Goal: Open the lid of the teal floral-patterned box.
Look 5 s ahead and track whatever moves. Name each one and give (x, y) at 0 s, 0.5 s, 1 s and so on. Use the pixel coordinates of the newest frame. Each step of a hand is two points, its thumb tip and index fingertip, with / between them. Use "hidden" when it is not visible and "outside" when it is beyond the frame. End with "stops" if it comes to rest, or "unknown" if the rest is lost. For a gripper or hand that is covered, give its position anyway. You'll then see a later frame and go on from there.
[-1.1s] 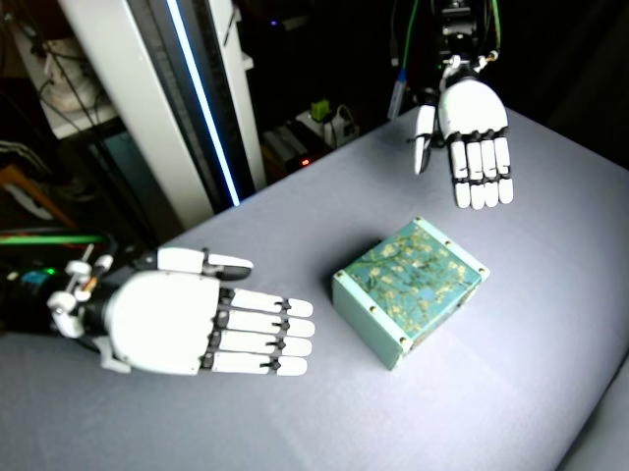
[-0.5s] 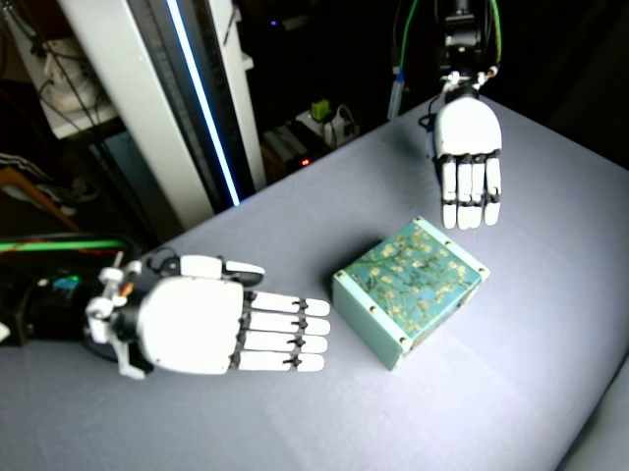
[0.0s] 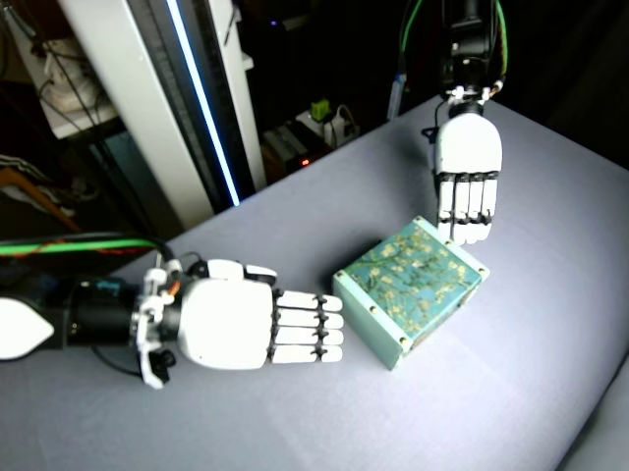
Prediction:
teal floral-patterned box: (409, 291) (409, 291) (409, 291) (410, 291) (415, 291) (420, 291) (424, 292) (428, 299) (431, 305) (434, 308) (435, 310)
left robot hand: (275, 277)/(341, 304) (277, 272)/(344, 306) (279, 267)/(347, 307) (283, 262)/(352, 308) (291, 260)/(361, 308) (299, 257)/(370, 307) (309, 257)/(382, 312) (327, 265)/(404, 334) (341, 275)/(420, 357) (335, 294)/(413, 386) (331, 306)/(409, 403)
right robot hand: (441, 200)/(444, 239) (441, 203)/(442, 241) (440, 205)/(441, 242) (440, 207)/(442, 243) (445, 204)/(457, 241) (450, 202)/(471, 238) (454, 202)/(487, 238) (451, 210)/(507, 245) (457, 215)/(529, 249) (495, 209)/(556, 239) (518, 205)/(572, 234)

